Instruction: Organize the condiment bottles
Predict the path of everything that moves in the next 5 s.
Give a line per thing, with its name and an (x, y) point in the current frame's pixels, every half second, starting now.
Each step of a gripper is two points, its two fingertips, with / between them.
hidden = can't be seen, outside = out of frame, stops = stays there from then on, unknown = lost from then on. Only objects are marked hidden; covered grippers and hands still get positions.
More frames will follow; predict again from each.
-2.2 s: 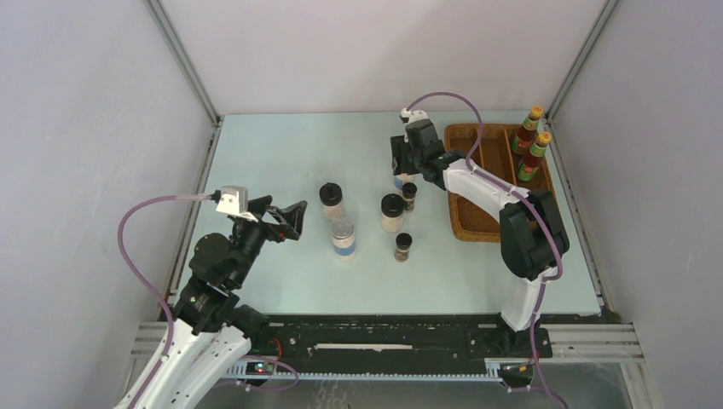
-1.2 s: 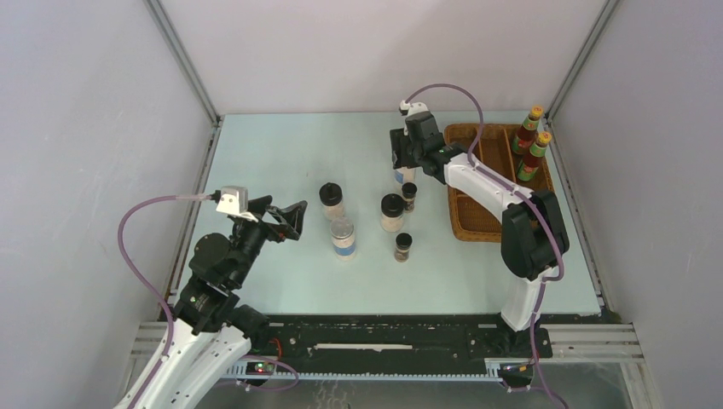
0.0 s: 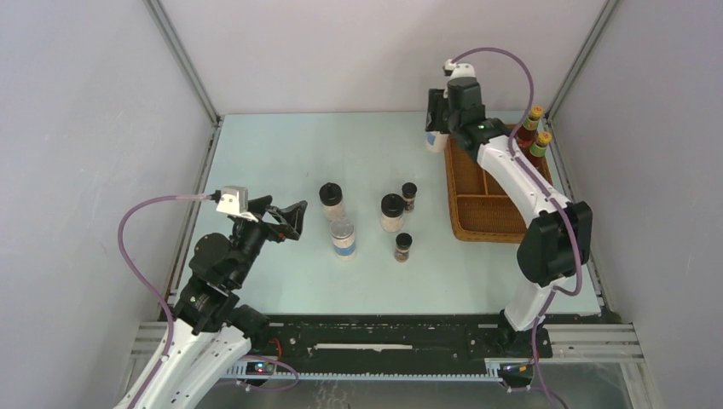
blue-label jar with silver lid: (437, 131) (489, 118) (495, 122) (498, 128) (499, 130) (499, 132) stops
robot's right gripper: (431, 118)/(453, 117) (480, 103)/(502, 107) (490, 104)/(513, 110) (496, 114)/(517, 120) (493, 114)/(513, 121) (496, 116)/(516, 123) (494, 118)/(513, 125) stops

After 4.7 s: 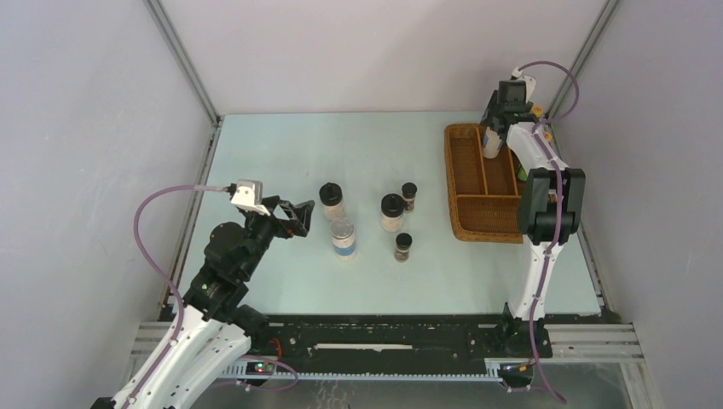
robot's left gripper: (281, 197)/(312, 201) (280, 196)/(312, 201) (279, 196)/(311, 200) (278, 197)/(310, 202) (276, 197)/(308, 202) (276, 199)/(308, 203) (270, 205)/(301, 206) (265, 205)/(296, 205) stops
robot's right gripper: (489, 121)/(508, 127) (489, 121)/(508, 127) (488, 120)/(509, 128) (487, 120)/(512, 128) (488, 113)/(513, 122) (457, 114)/(486, 119) (393, 168)/(421, 159) (354, 236)/(373, 213) (338, 248)/(354, 223) (336, 248)/(352, 223) (336, 240)/(352, 216)

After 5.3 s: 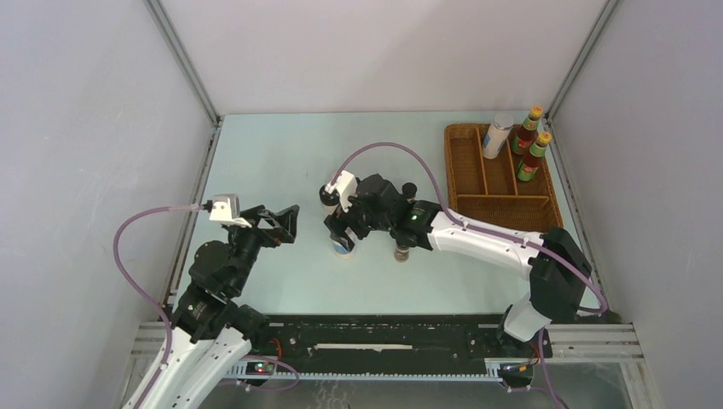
blue-label jar with silver lid: (343, 238) (343, 238) (343, 238) (343, 238) (345, 238) (342, 223) (334, 198) hidden hidden (500, 155) (500, 156)
robot's right gripper: (332, 235)/(349, 210) (333, 233)/(350, 209) (332, 236)/(348, 212) (334, 236)/(347, 217) (336, 234)/(347, 218) (330, 226)/(342, 209) (341, 173)/(358, 156) (418, 120)/(442, 112) (476, 128)/(500, 131) (502, 138)/(524, 146) (503, 139)/(524, 147)

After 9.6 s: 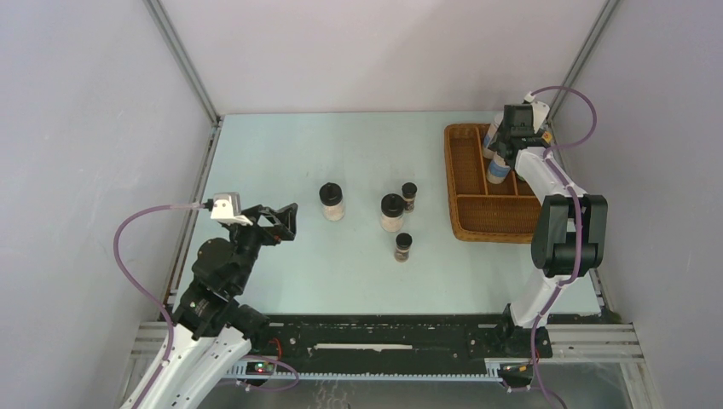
robot's right gripper: (499, 146)/(517, 154) (494, 145)/(512, 153) (494, 145)/(512, 153) (491, 146)/(513, 155) (490, 141)/(513, 151) (489, 133)/(512, 143) (493, 124)/(518, 133) (448, 131)/(475, 134) (400, 161)/(427, 157) (387, 195)/(413, 187) (382, 205)/(413, 194)

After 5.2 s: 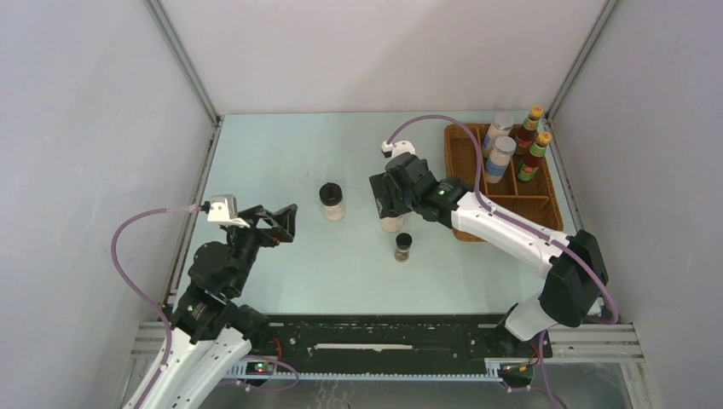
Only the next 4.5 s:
white shaker with black lid: (392, 212) (392, 212) (392, 212) (392, 212) (392, 212) (392, 212) (392, 213) (394, 214) (389, 206) (388, 172)
robot's right gripper: (381, 205)/(412, 194) (379, 210)/(409, 200) (378, 209)/(407, 200) (379, 207)/(407, 199) (380, 207)/(407, 199) (382, 205)/(404, 199) (382, 205)/(402, 199) (383, 209)/(403, 202) (378, 200)/(399, 193) (379, 164)/(401, 157)

